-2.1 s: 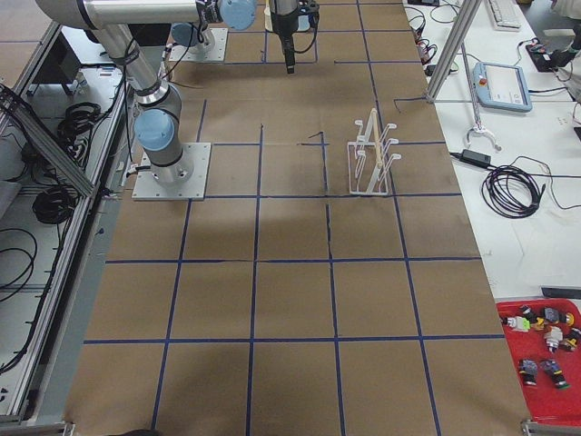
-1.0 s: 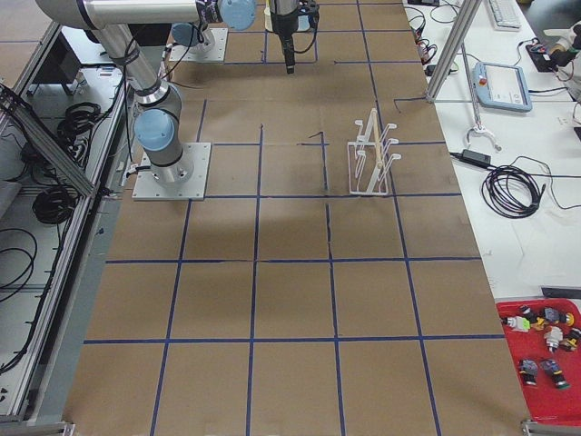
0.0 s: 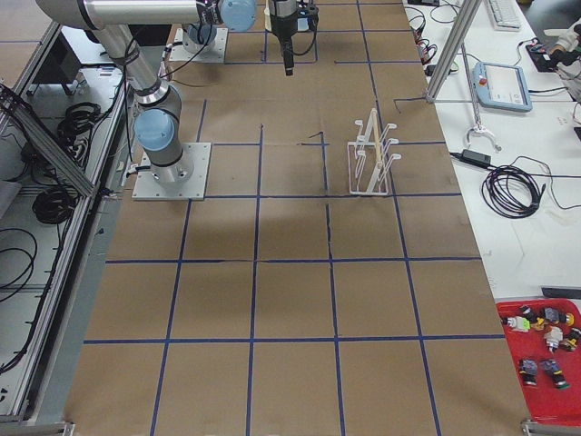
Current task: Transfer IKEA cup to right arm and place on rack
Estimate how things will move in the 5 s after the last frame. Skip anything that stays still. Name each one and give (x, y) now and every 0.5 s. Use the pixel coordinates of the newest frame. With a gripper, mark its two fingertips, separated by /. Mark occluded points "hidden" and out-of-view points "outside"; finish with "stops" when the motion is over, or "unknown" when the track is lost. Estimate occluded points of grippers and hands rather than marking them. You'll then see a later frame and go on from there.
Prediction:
light blue cup: (303, 19) hidden hidden hidden hidden hidden hidden (309, 3) hidden hidden hidden
robot's left gripper: outside outside outside/(305, 0) (303, 5)/(302, 14) (301, 14)/(301, 23) (302, 17)/(302, 23) (303, 18)/(303, 19) (311, 4)/(311, 4) outside outside outside
robot's right gripper: (287, 57)/(289, 75) (286, 54)/(289, 72) (305, 42)/(306, 63) (317, 43)/(310, 66) (324, 37)/(314, 62) (329, 35)/(316, 60) (325, 41)/(313, 65) stops

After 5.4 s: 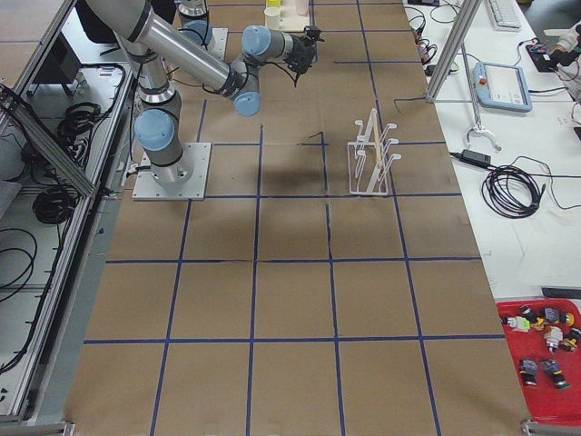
light blue cup: hidden hidden hidden (351, 26) (348, 32) (344, 38) (342, 41) stops
robot's left gripper: outside outside (347, 16)/(347, 16) (344, 28)/(343, 28) (340, 39)/(340, 39) (337, 39)/(337, 40) stops
robot's right gripper: (323, 41)/(312, 64) (324, 42)/(313, 65) (326, 42)/(314, 65) (325, 42)/(314, 65) (324, 45)/(312, 67) (332, 44)/(318, 65) (340, 40)/(325, 60) (347, 37)/(332, 57) stops

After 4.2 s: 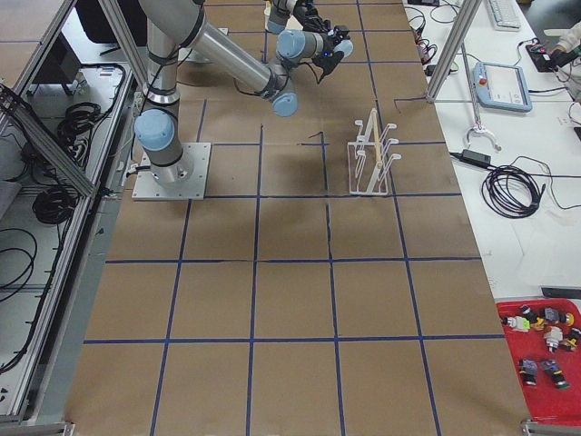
light blue cup: (341, 43) (341, 43) (341, 43) (341, 43) (343, 44) (352, 51) (365, 60) (383, 72) (400, 84) (403, 96) (402, 108)
robot's left gripper: (333, 41)/(333, 41) (333, 41)/(333, 41) (333, 41)/(333, 41) (334, 40)/(333, 40) (340, 36)/(328, 38) (345, 27)/(331, 29) (352, 18)/(341, 19) (373, 11)/(370, 11) (368, 16)/(371, 20) (341, 6)/(345, 14) outside
robot's right gripper: (349, 38)/(334, 58) (350, 37)/(335, 56) (349, 38)/(338, 53) (349, 38)/(338, 52) (349, 38)/(338, 52) (356, 42)/(346, 58) (370, 54)/(366, 73) (389, 61)/(390, 80) (406, 73)/(410, 91) (410, 92)/(413, 108) (407, 105)/(410, 120)

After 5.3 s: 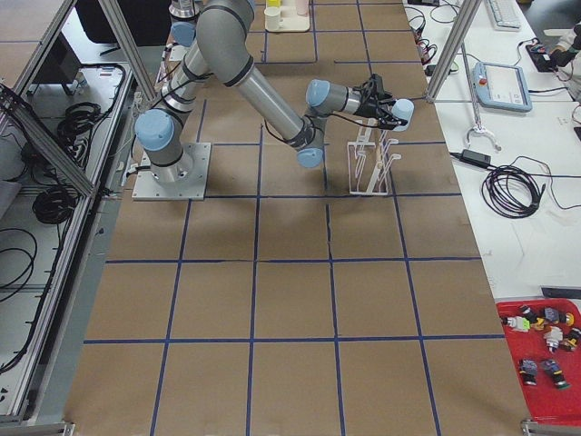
light blue cup: (401, 114) (396, 119) (393, 128) (391, 135) stops
robot's left gripper: outside outside outside outside outside outside/(273, 1) (273, 4)/(273, 14) (274, 12)/(274, 21) (273, 15)/(273, 23) (272, 17)/(272, 18) (282, 6)/(282, 6)
robot's right gripper: (405, 107)/(408, 123) (401, 111)/(403, 127) (397, 111)/(400, 132) (400, 106)/(403, 127) (403, 75)/(408, 96) (388, 40)/(393, 64) (378, 22)/(378, 49) (376, 15)/(374, 43) (374, 12)/(372, 40) stops

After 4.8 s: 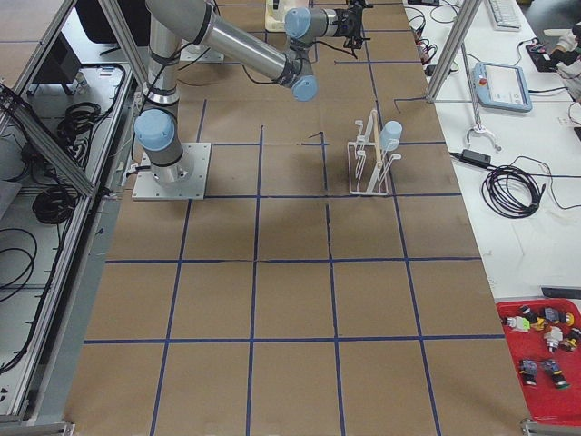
cream white cup: (274, 11) hidden hidden hidden hidden hidden (352, 3) (346, 15) (344, 20) (343, 25) (342, 27)
robot's left gripper: (278, 10)/(278, 10) outside outside outside outside outside (342, 1)/(341, 1) (338, 14)/(337, 15) (334, 22)/(333, 23) stops
robot's right gripper: (372, 10)/(370, 38) (372, 10)/(370, 38) (371, 9)/(369, 37) (367, 8)/(364, 37) (356, 13)/(351, 41) (355, 14)/(349, 42) (355, 16)/(347, 42) (357, 22)/(346, 46) (357, 31)/(344, 53) stops

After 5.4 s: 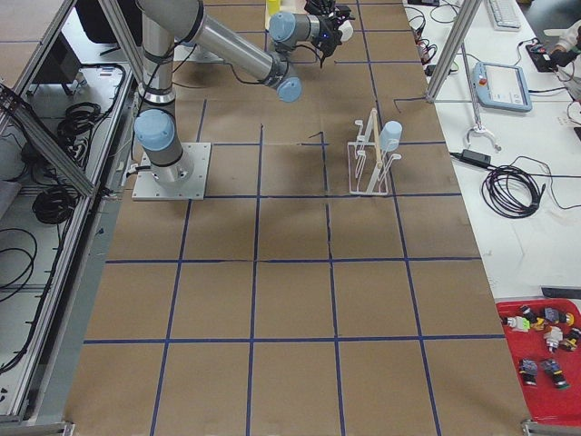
cream white cup: (342, 28) (342, 28) (342, 28) (343, 28) (344, 28) (345, 28) (348, 30) (365, 44) (380, 63) (389, 84) (398, 106)
robot's left gripper: (332, 25)/(331, 25) (332, 25)/(332, 25) (332, 25)/(332, 25) (332, 25)/(332, 25) (333, 24)/(331, 24) (336, 22)/(329, 23) (344, 9)/(328, 12) outside/(335, 1) (351, 4)/(345, 10) (343, 10)/(342, 19) (327, 1)/(328, 11)
robot's right gripper: (354, 20)/(342, 42) (354, 21)/(341, 42) (354, 19)/(342, 41) (354, 20)/(343, 39) (354, 23)/(345, 38) (354, 23)/(345, 38) (359, 24)/(350, 40) (375, 36)/(367, 53) (388, 54)/(387, 74) (398, 79)/(402, 95) (408, 99)/(412, 113)

